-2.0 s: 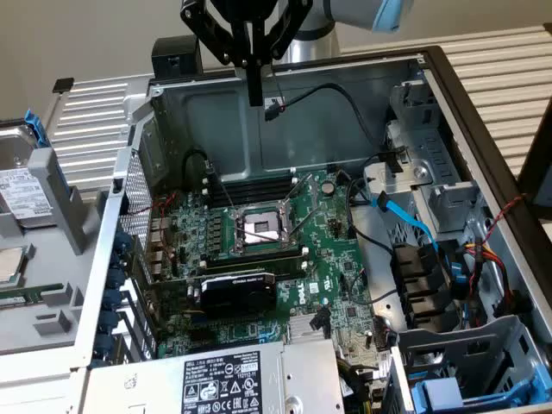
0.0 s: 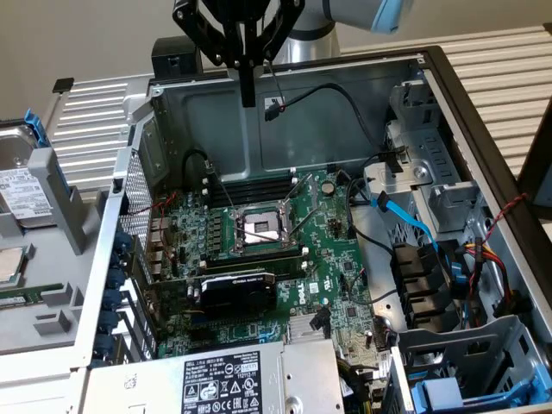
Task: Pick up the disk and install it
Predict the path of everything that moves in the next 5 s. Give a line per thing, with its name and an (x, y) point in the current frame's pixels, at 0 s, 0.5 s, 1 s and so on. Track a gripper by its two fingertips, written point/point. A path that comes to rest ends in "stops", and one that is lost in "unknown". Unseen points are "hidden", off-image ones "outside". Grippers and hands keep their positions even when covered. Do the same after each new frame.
black robot gripper: (246, 106)/(253, 106) (229, 108)/(236, 108) (212, 110)/(219, 110) (195, 113)/(202, 113) (177, 115)/(184, 115) (155, 118)/(162, 117) (133, 121)/(140, 120) (113, 123)/(120, 123) (95, 126)/(102, 125) (77, 128)/(84, 127) (71, 128)/(78, 127)

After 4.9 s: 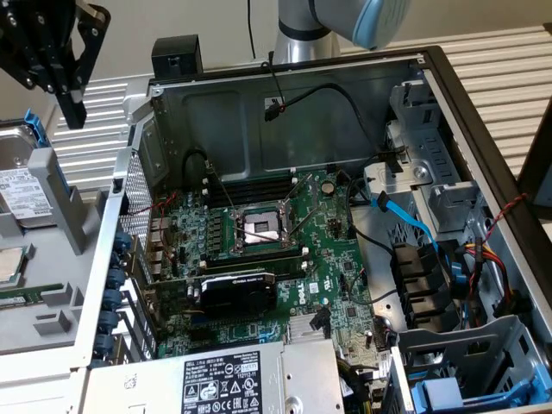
black robot gripper: (72, 129)/(79, 128) (66, 127)/(73, 126) (57, 123)/(64, 122) (47, 121)/(54, 120) (37, 122)/(44, 121) (27, 123)/(34, 122) (19, 123)/(25, 122) (10, 124)/(17, 123) (7, 123)/(13, 122) (4, 122)/(9, 121) (2, 121)/(6, 120)

